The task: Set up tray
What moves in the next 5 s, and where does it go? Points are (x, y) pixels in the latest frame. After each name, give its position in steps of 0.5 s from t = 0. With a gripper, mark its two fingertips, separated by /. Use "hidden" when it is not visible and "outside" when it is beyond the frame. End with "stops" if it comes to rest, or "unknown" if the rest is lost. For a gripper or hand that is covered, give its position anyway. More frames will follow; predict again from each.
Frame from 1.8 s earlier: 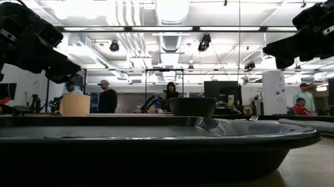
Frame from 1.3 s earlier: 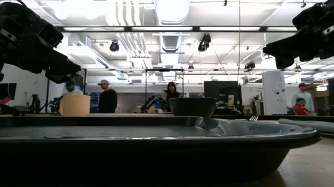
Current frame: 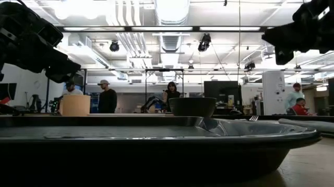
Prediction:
robot's left gripper: (77, 68)/(68, 62) (77, 69)/(68, 63) (89, 52)/(85, 43) (94, 21)/(90, 11) (102, 26)/(108, 20) (96, 49)/(103, 48) (85, 74)/(90, 77) (73, 91)/(77, 97) (75, 96)/(77, 101) (69, 99)/(70, 104) (71, 101)/(71, 101)
robot's right gripper: (263, 32)/(261, 35) (266, 13)/(264, 16) (259, 22)/(258, 26) (249, 46)/(249, 53) (249, 48)/(248, 54) stops

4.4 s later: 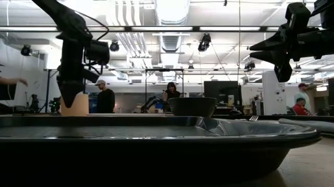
peach mug: (75, 105) (72, 105) (68, 102) (79, 92) (90, 68) (68, 70) (35, 88) (18, 101) (16, 103) stops
robot's left gripper: (69, 99)/(70, 105) (71, 100)/(71, 102) (71, 101)/(71, 101) (84, 85)/(84, 85) (90, 61)/(90, 61) (64, 60)/(64, 60) (36, 77)/(36, 77) (19, 93)/(19, 93) (17, 94)/(14, 93) (18, 86)/outside (65, 41)/(50, 31)

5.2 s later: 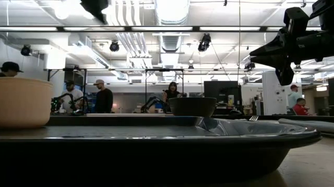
white plate: (127, 116) (127, 116) (127, 116) (127, 116) (127, 116) (127, 116) (127, 116) (127, 112) (127, 101) (127, 90) (133, 73)
robot's left gripper: (107, 20)/(98, 8) (135, 44)/(133, 40) (135, 68)/(134, 65) (131, 98)/(128, 97) (122, 108)/(118, 109) (123, 116)/(118, 118) (121, 120)/(118, 123) (118, 117)/(118, 117) (120, 99)/(120, 99) (120, 78)/(120, 78) (125, 57)/(125, 57)

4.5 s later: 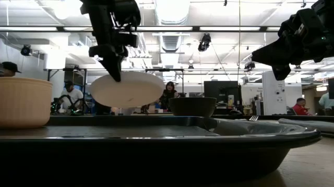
white plate: (127, 90) (133, 73) (135, 60) (129, 57) (117, 55) (88, 78) (71, 104) (66, 114) (64, 119) (63, 125) (63, 125)
robot's left gripper: (120, 78)/(120, 78) (125, 57)/(125, 57) (107, 33)/(107, 33) (97, 42)/(97, 42) (69, 17)/(69, 17) (13, 61)/(13, 61) outside outside outside outside outside

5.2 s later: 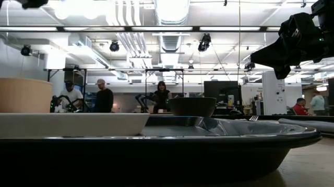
dark green bowl: (193, 108) (193, 108) (193, 108) (193, 108) (193, 108) (193, 108) (193, 108) (192, 107) (180, 104) (176, 72) (150, 60)
robot's left gripper: outside (52, 6)/outside (133, 39)/(112, 30) (180, 48)/(175, 49) (188, 77)/(184, 83) (187, 94)/(183, 102) (182, 98)/(179, 104) (181, 102)/(179, 106) (179, 102)/(179, 102) (173, 68)/(173, 68) (146, 52)/(146, 52)

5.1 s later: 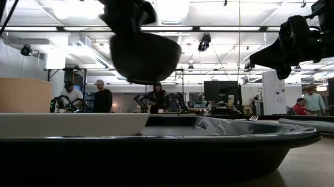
dark green bowl: (145, 58) (92, 59) (53, 81) (51, 91) (44, 91) (49, 91) stops
robot's left gripper: (136, 51)/(136, 51) (76, 52)/(76, 52) (30, 75)/(30, 75) (17, 90)/(17, 90) outside (15, 64)/outside (100, 17)/(93, 4) (142, 11)/(142, 9) (99, 13)/(99, 13) (77, 16)/(77, 16) (82, 34)/(82, 34)
robot's right gripper: (249, 59)/(249, 61) (249, 59)/(249, 61) (249, 59)/(249, 61) (249, 59)/(249, 61) (249, 59)/(249, 61) (249, 59)/(249, 61) (249, 59)/(249, 61) (249, 59)/(249, 61) (249, 59)/(249, 61) (249, 58)/(249, 61) (247, 40)/(247, 47)

